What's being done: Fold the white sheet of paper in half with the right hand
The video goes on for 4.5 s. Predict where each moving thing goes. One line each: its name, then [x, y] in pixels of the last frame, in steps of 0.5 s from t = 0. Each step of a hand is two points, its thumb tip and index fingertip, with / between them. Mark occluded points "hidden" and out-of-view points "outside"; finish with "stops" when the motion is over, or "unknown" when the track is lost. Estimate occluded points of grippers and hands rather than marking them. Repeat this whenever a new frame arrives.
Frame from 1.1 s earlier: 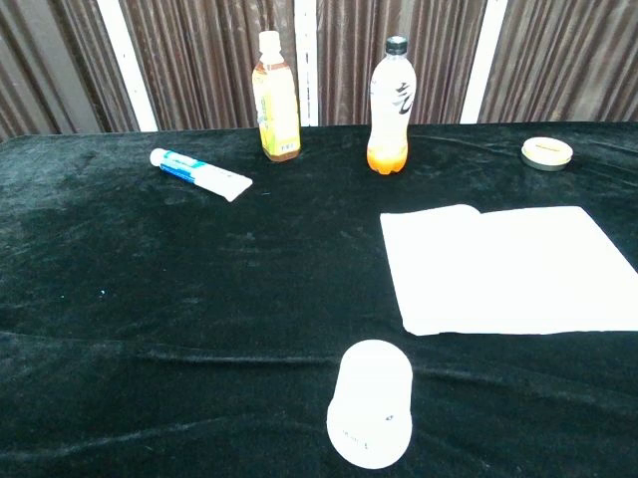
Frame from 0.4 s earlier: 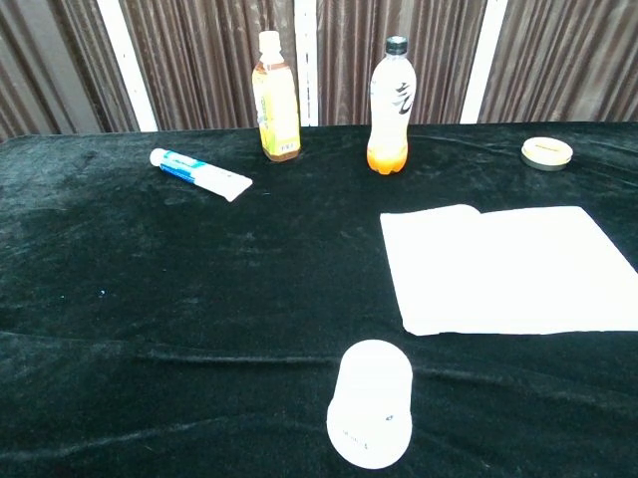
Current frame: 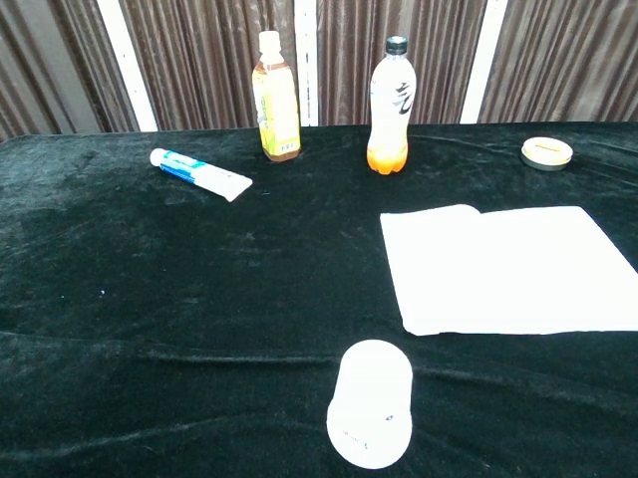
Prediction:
white paper booklet: [506, 270] [506, 270] [506, 270] [506, 270] [506, 270] [506, 270] [519, 262] [541, 248] [556, 248] [561, 262]
robot hand: outside [562, 328]/[497, 186] [459, 333]/[433, 208] [444, 332]/[426, 221] [437, 334]/[426, 230] [436, 338]/[425, 239] [454, 306]/[446, 208] [485, 255]/[481, 161] outside outside

